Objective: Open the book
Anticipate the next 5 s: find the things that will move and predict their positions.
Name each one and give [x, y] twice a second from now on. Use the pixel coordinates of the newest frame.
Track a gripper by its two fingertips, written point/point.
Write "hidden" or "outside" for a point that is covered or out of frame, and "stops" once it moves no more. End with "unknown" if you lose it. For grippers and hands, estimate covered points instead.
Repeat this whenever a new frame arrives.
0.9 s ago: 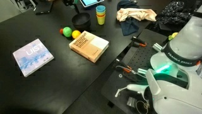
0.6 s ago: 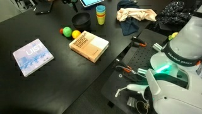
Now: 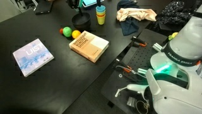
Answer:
tan and white hardcover book: [89, 47] [89, 47] [89, 47] [89, 47] [89, 47] [89, 47] [89, 46] [89, 45] [88, 44] [87, 44] [85, 44]
gripper: [98, 5]/[82, 15] [101, 18]/[89, 23] [104, 28]/[94, 32] [105, 34]/[96, 38] [104, 38]/[95, 41] [103, 41]/[95, 43] [103, 41]/[94, 42] [102, 39]/[93, 40] [97, 40]/[87, 40] [94, 39]/[84, 42] [86, 41]/[76, 47]

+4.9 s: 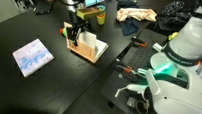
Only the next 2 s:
tan and white hardcover book: [86, 44] [84, 46] [82, 52] [80, 56] [79, 57]
gripper: [87, 40]/[77, 46] [81, 42]/[71, 52] [74, 47]/[64, 59] [70, 60]/[58, 72] [68, 59]/[54, 69]

